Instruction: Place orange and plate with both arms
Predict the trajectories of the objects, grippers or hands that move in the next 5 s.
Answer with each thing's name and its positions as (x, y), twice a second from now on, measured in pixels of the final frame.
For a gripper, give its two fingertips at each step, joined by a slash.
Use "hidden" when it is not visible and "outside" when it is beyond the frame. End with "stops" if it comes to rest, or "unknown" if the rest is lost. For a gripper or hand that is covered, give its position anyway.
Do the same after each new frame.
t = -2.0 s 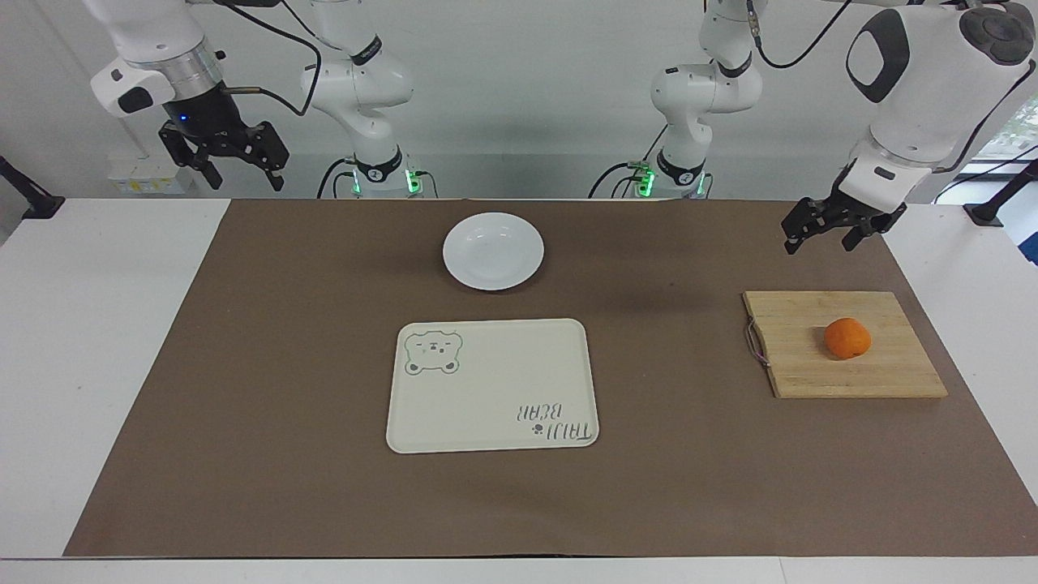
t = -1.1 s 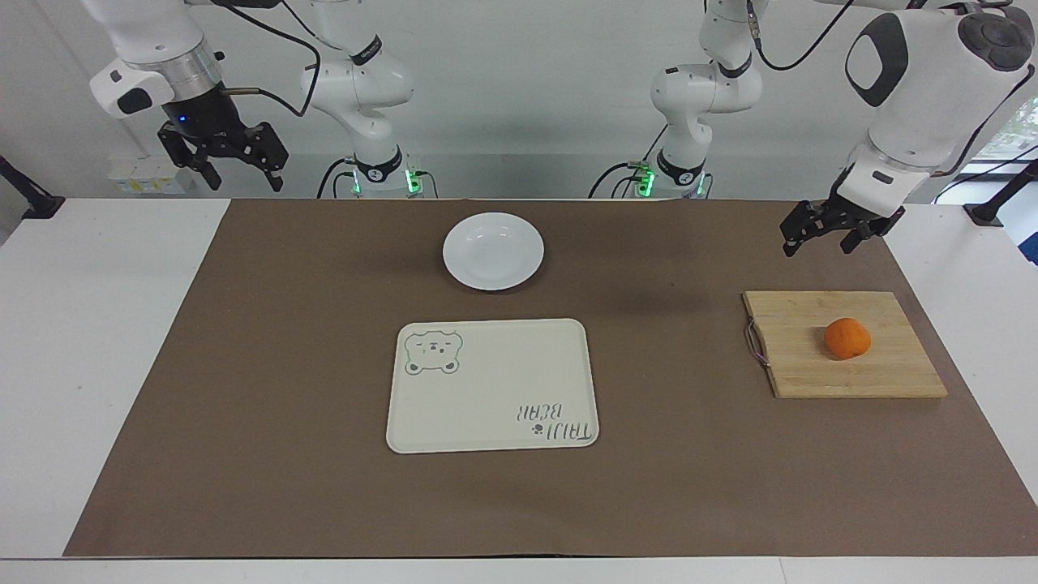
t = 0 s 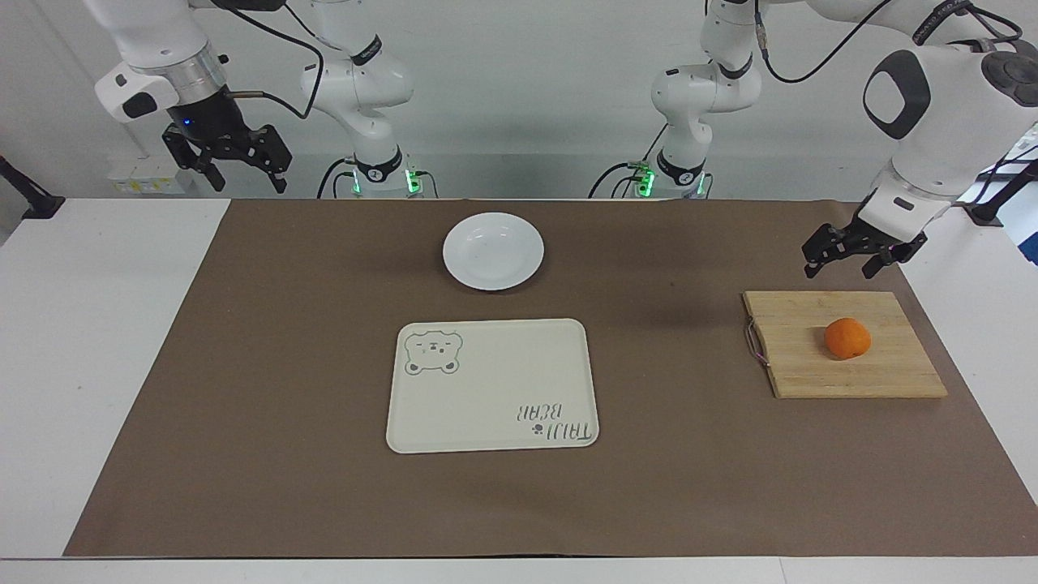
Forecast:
orange: (847, 337) (847, 337) (847, 337) (847, 337) (848, 339) (850, 336) (858, 327) (851, 306) (805, 258) (740, 237) (672, 219)
robot's left gripper: (829, 288)/(882, 291) (846, 311)/(897, 314) (843, 329)/(890, 331) (834, 333)/(879, 335) (826, 345)/(869, 347) (827, 344)/(860, 347) (833, 328)/(868, 330) (812, 301)/(850, 300) (771, 263)/(812, 261) (719, 244)/(761, 251) (645, 220)/(685, 234)

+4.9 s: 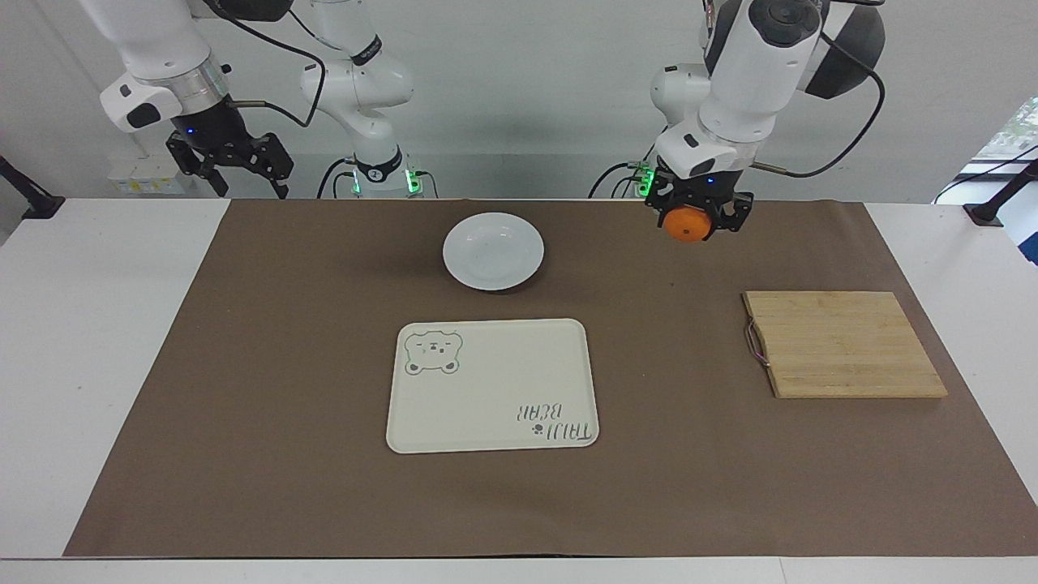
orange: (686, 222) (636, 213) (563, 217) (531, 234) (507, 247) (490, 258) (481, 263) (474, 257) stops
robot's left gripper: (663, 225)/(704, 238) (591, 214)/(627, 231) (534, 226)/(561, 246) (509, 241)/(531, 261) (490, 246)/(509, 266) (481, 247)/(505, 272) (505, 247)/(536, 272) (562, 262)/(606, 282) (618, 277)/(670, 292) (684, 290)/(739, 300) (738, 296)/(792, 299)
robot's right gripper: (225, 191)/(282, 194) (226, 192)/(282, 195) (226, 192)/(282, 195) (227, 193)/(283, 196) (228, 193)/(284, 195) (220, 200)/(279, 199) (218, 200)/(276, 200) (216, 200)/(274, 200) (211, 199)/(269, 200) stops

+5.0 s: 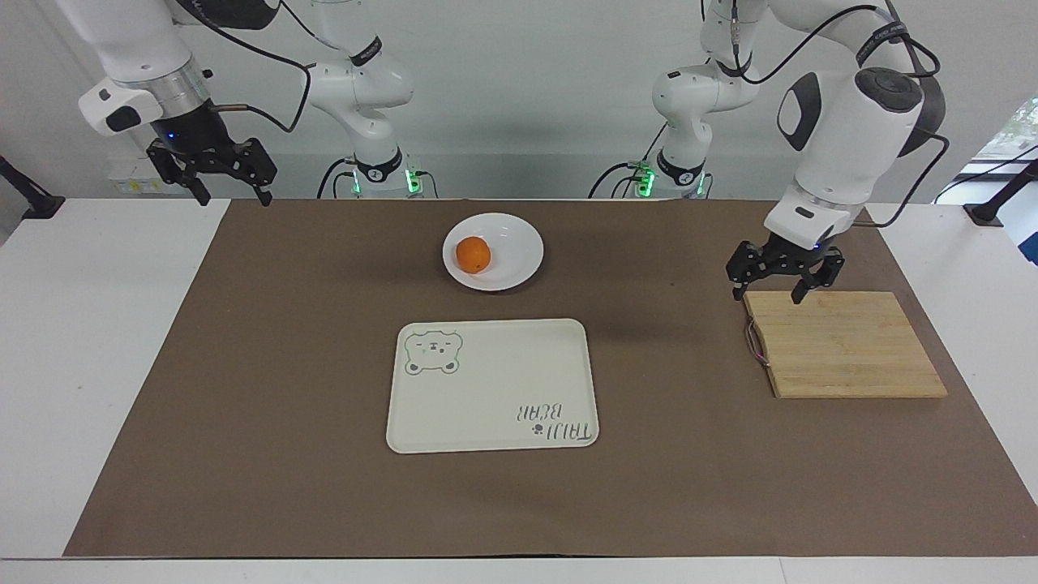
white plate: (493, 250) (493, 250) (493, 250) (493, 250) (493, 250) (493, 250) (493, 250) (493, 250) (494, 251) (492, 256) (485, 270)
robot's left gripper: (739, 296)/(793, 300) (780, 300)/(832, 298) (745, 297)/(799, 299) (773, 301)/(825, 298) (800, 277)/(855, 275) (802, 266)/(858, 265) (810, 237)/(868, 238) (810, 229)/(866, 230) stops
robot's right gripper: (207, 200)/(265, 201) (244, 221)/(296, 217) (307, 233)/(347, 225) (354, 230)/(386, 218) (375, 231)/(402, 219) (409, 246)/(431, 232) (427, 251)/(445, 236) (440, 251)/(456, 238) (450, 247)/(451, 246) (447, 251)/(448, 250) (438, 257)/(439, 256)

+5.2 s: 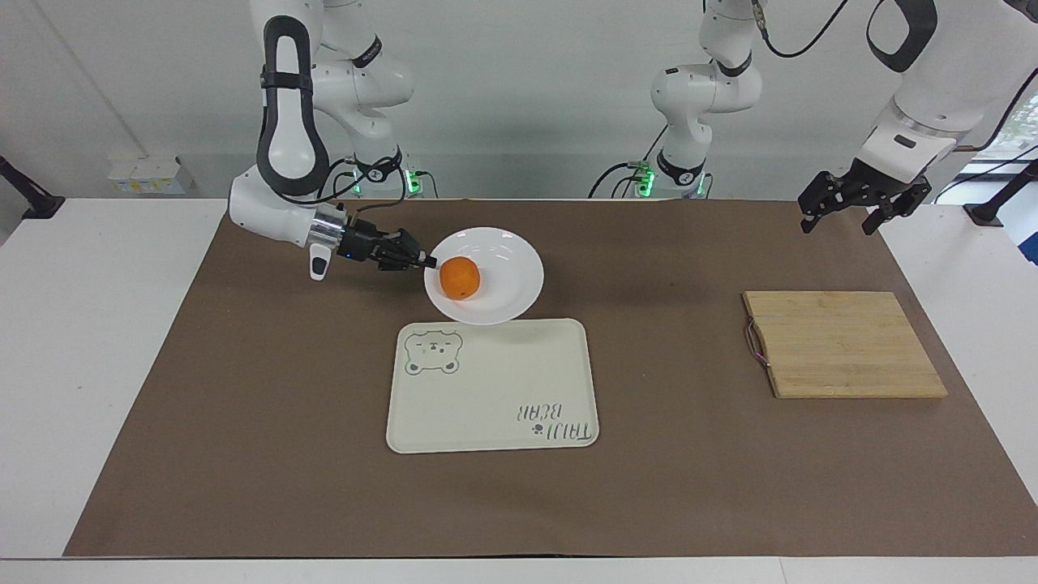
orange: (459, 277) (452, 330) (475, 369) (502, 383) (525, 384) (509, 380) stops
white plate: (483, 276) (479, 330) (499, 368) (508, 380) (503, 378) (495, 376) stops
robot's right gripper: (435, 265)/(435, 264) (424, 313)/(425, 313) (449, 361)/(450, 361) (457, 361)/(458, 361) (451, 361)/(452, 361) (429, 364)/(447, 359) (378, 354)/(413, 347) (325, 318)/(371, 314) (270, 261)/(324, 259) (230, 203)/(291, 202) (219, 185)/(277, 183)

